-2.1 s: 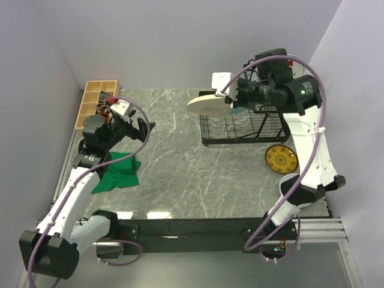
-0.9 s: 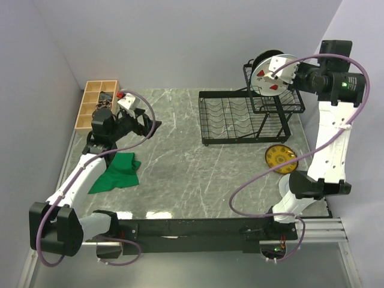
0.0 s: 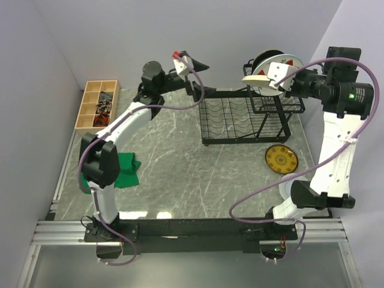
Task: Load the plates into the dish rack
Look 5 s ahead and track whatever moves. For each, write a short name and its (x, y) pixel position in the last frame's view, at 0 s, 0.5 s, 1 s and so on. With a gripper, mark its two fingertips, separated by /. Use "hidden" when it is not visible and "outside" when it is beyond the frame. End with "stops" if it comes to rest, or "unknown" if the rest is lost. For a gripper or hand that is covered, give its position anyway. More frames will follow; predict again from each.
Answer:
cream and blue plate: (272, 83) (261, 87) (260, 88) (259, 87) (260, 78) (262, 74) (265, 71) (268, 72) (267, 74) (259, 74) (254, 75)
robot's left gripper: (210, 69)/(216, 89) (238, 69)/(243, 92) (241, 82)/(243, 91) (242, 86)/(242, 90) (240, 81)/(242, 84) (242, 78)/(244, 81) (248, 74)/(249, 77) (251, 78)/(252, 81) (250, 76)/(252, 79) (243, 74)/(244, 77) (240, 77)/(241, 81)
robot's right gripper: (286, 81)/(287, 78) (277, 86)/(278, 83) (274, 87)/(275, 83) (272, 86)/(274, 82) (272, 71)/(286, 55) (274, 66)/(297, 47) (278, 70)/(302, 54) (282, 67)/(307, 53) (282, 65)/(304, 46) (277, 74)/(291, 51) (274, 75)/(278, 64)

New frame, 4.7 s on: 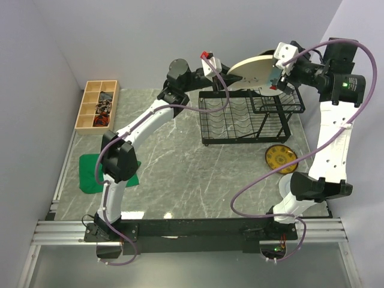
cream and blue plate: (255, 72) (252, 78) (248, 79) (240, 74) (233, 71) (229, 77) (235, 85) (239, 88) (237, 91) (235, 89) (231, 83)
robot's left gripper: (242, 74)/(242, 77) (239, 79)/(239, 82) (237, 81)/(238, 84) (230, 78)/(231, 81) (217, 74)/(218, 77) (213, 78)/(214, 81) (215, 86)/(216, 90) (220, 89)/(221, 92) (219, 90)/(220, 94) (216, 87)/(217, 91) (215, 73)/(218, 87)
robot's right gripper: (271, 80)/(282, 58) (271, 77)/(275, 69) (259, 84)/(266, 68) (258, 80)/(274, 55) (253, 74)/(272, 58) (245, 53)/(248, 70) (243, 62)/(242, 84) (238, 72)/(237, 86) (238, 79)/(238, 90) (238, 86)/(238, 89) (237, 81)/(237, 85)

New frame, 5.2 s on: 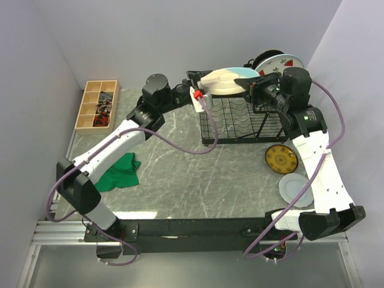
cream and blue plate: (230, 81) (246, 81) (262, 84) (278, 86) (286, 87) (286, 85) (285, 84) (284, 86) stops
robot's left gripper: (212, 71)/(217, 88) (188, 65)/(202, 91) (174, 74)/(191, 97) (169, 78)/(188, 99) (168, 85)/(187, 105) (166, 85)/(185, 103) (166, 87)/(186, 105) (166, 88)/(185, 106) stops
robot's right gripper: (237, 80)/(237, 83) (250, 80)/(250, 84) (271, 78)/(271, 81) (290, 85)/(290, 89) (288, 84)/(288, 88) (288, 80)/(288, 83) (287, 81)/(286, 84) (283, 82)/(283, 85) stops

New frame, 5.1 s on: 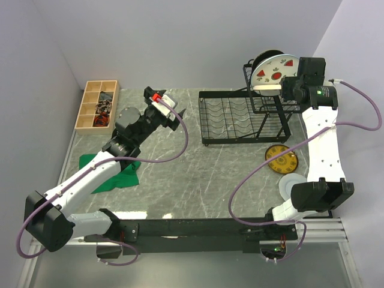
robot's right gripper: (282, 84)/(282, 87) (282, 84)/(282, 87) (282, 78)/(281, 88) (281, 74)/(280, 86) (281, 69)/(280, 82) (281, 67)/(280, 79) stops

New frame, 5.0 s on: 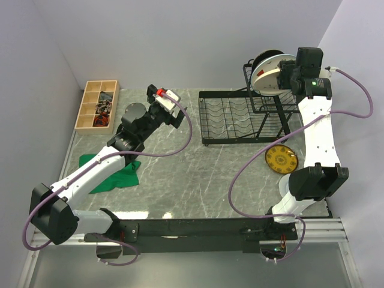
robot's left gripper: (168, 91)/(187, 107) (168, 91)/(187, 107) (168, 91)/(187, 107) (167, 91)/(187, 107) (163, 88)/(182, 94) (183, 112)/(196, 113) (193, 130)/(206, 128) (190, 135)/(203, 134) (187, 137)/(200, 135) (190, 139)/(202, 136) (196, 140)/(207, 133)
robot's right gripper: (279, 66)/(279, 77) (280, 62)/(279, 76) (282, 58)/(281, 72) (270, 48)/(278, 66) (260, 117)/(280, 105) (277, 187)/(291, 175) (278, 201)/(292, 191) (283, 201)/(293, 193) (287, 199)/(291, 196) (290, 187)/(290, 187) (280, 181)/(280, 181)

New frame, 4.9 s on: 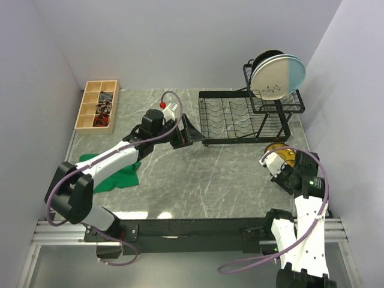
small pale blue plate: hidden hidden (230, 161) (210, 154) (199, 152) (189, 139) (192, 122) (203, 112) (207, 110) (214, 105) (218, 103)
robot's left gripper: (193, 143)/(205, 137) (199, 141)/(209, 129) (195, 157)/(205, 141) (196, 159)/(201, 151) (190, 146)/(190, 146) (177, 130)/(178, 130) (180, 117)/(180, 117) (192, 108)/(192, 109) (194, 112)/(194, 112) (186, 97)/(203, 119) (163, 105)/(184, 122)
robot's right gripper: (285, 183)/(285, 183) (263, 176)/(263, 176) (232, 160)/(232, 160) (214, 158)/(214, 158) (205, 168)/(207, 148) (203, 127)/(213, 120) (199, 98)/(203, 111) (194, 100)/(197, 114) (198, 107)/(199, 109) (207, 113)/(207, 113) (233, 99)/(233, 99)

